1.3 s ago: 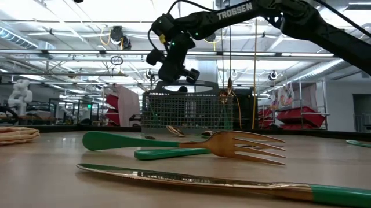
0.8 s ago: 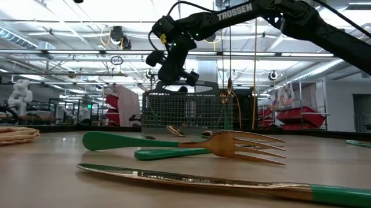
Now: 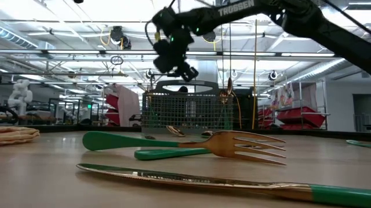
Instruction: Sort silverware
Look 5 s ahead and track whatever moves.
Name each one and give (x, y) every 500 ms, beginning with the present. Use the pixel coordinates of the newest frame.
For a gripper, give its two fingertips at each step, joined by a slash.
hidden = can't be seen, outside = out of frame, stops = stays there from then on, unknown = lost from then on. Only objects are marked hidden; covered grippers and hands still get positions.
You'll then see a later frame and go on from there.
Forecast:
green-handled gold fork: (184, 145) (184, 145) (184, 145) (184, 145) (185, 146) (179, 87) (179, 32) (186, 41) (177, 52) (161, 58) (163, 68)
robot's right gripper: (176, 75)/(171, 69) (203, 42)/(206, 41) (207, 38)/(204, 46) (199, 68)/(192, 80) (239, 188)/(228, 170) (236, 117)/(236, 117) (198, 42)/(198, 42) (206, 36)/(206, 36) (182, 40)/(182, 40) (165, 44)/(165, 44) (168, 56)/(168, 56)

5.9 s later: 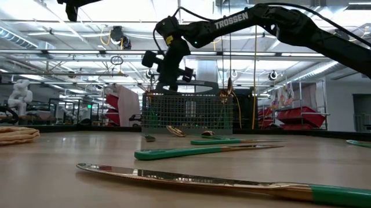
green-handled gold fork: (158, 100) (153, 107) stops
green-handled gold spoon: (193, 134) (193, 134) (193, 134) (193, 134) (193, 134) (190, 134) (174, 109) (172, 60) (199, 47) (219, 42) (226, 57)
robot's left gripper: outside outside (108, 0)/outside (106, 18)/(106, 17) (104, 21)/(104, 20) (104, 21)/(104, 20) (104, 22)/(104, 22) (104, 22)/(104, 22) (104, 24)/(104, 23) (103, 27)/(103, 27) (103, 27)/(103, 27)
robot's right gripper: (163, 78)/(163, 78) (163, 77)/(159, 74) (191, 36)/(192, 32) (202, 73)/(205, 73) (189, 118)/(193, 117) (189, 147)/(190, 146) (166, 109)/(167, 109) (162, 45)/(162, 45) (190, 43)/(190, 43) (222, 35)/(222, 35) (218, 48)/(218, 48)

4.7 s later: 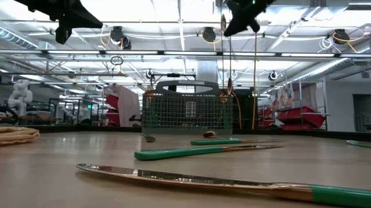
green-handled gold spoon: (226, 40) (225, 68) (225, 89) (225, 101) (225, 105) (225, 105) (225, 105) hidden hidden (225, 105) (225, 105)
green-handled gold knife: (208, 151) (208, 151) (208, 151) (208, 151) (208, 151) (208, 151) (208, 151) (208, 151) (232, 151) (214, 118) (159, 65)
robot's left gripper: (103, 27)/(103, 27) (103, 28)/(103, 27) (105, 29)/(105, 28) (119, 37)/(120, 32) (118, 33)/(119, 28) (115, 31)/(115, 25) (108, 20)/(108, 12) (106, 23)/(105, 16) stops
robot's right gripper: (222, 35)/(222, 35) (223, 61)/(223, 61) (219, 76)/(220, 77) (215, 62)/(222, 68) (220, 33)/(215, 43) (205, 54)/(191, 64) (216, 135)/(194, 135) (211, 188)/(205, 182) (208, 171)/(208, 170) (175, 109)/(175, 109) (145, 50)/(145, 50)

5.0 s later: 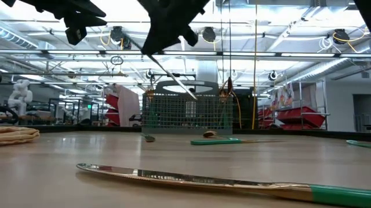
green-handled gold knife: (159, 65) (169, 42) (166, 66) (165, 85) (164, 94) (164, 102) stops
green-handled gold knife: (243, 185) (243, 185) (243, 185) (243, 185) (243, 185) (243, 185) (243, 185) (243, 185) (243, 185) (259, 182) (269, 174)
robot's left gripper: (106, 23)/(105, 16) (103, 31)/(103, 25) (103, 38)/(103, 33) (102, 41)/(103, 35) (101, 43)/(101, 38) (101, 43)/(101, 38) (99, 43)/(99, 38) (99, 43)/(99, 38) (96, 46)/(95, 41) (95, 47)/(94, 42) (92, 51)/(91, 46)
robot's right gripper: (145, 50)/(145, 50) (164, 31)/(164, 31) (165, 54)/(165, 54) (160, 74)/(160, 74) (158, 76)/(161, 77) (162, 35)/(165, 37) outside/(215, 4) outside/(266, 33) outside/(342, 122) outside outside

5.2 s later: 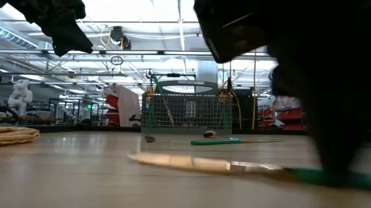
green-handled gold knife: (268, 171) (259, 161) (249, 152) (243, 148) (238, 147) (230, 145) (201, 124) (169, 137) (161, 139) stops
robot's left gripper: (92, 51)/(91, 46) (92, 51)/(92, 46) (91, 52)/(91, 47) (92, 53)/(92, 48) (93, 54)/(93, 49) (93, 54)/(93, 49) (93, 54)/(93, 49) (93, 54)/(93, 49) (93, 54)/(93, 49) (92, 54)/(92, 50) (88, 60)/(89, 56)
robot's right gripper: (333, 181)/(333, 181) (255, 116)/(255, 116) (233, 121)/(234, 121) (257, 180)/(255, 171) (244, 175)/(245, 173) (227, 155)/(227, 155) (216, 100)/(216, 100) (205, 74)/(205, 75) (181, 119)/(183, 119) (171, 137)/(172, 135) (183, 164)/(183, 163)

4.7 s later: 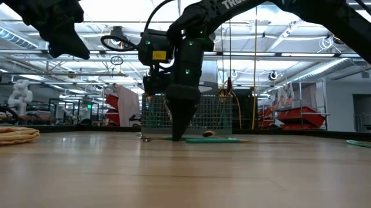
green-handled gold knife: (161, 139) (159, 139) (167, 120) (177, 98) (185, 77) (189, 64) (189, 70) (188, 83) (187, 98) stops
robot's left gripper: (89, 58)/(90, 54) (88, 60)/(89, 57) (86, 62)/(87, 58) stops
robot's right gripper: (179, 154)/(179, 151) (182, 163)/(182, 163) (166, 136)/(166, 136) (178, 101)/(178, 101) (199, 75)/(199, 75) (197, 60)/(197, 60) (199, 60)/(199, 60) (195, 78)/(195, 78) (193, 90)/(193, 90) (194, 93)/(189, 90) (199, 62)/(198, 55)

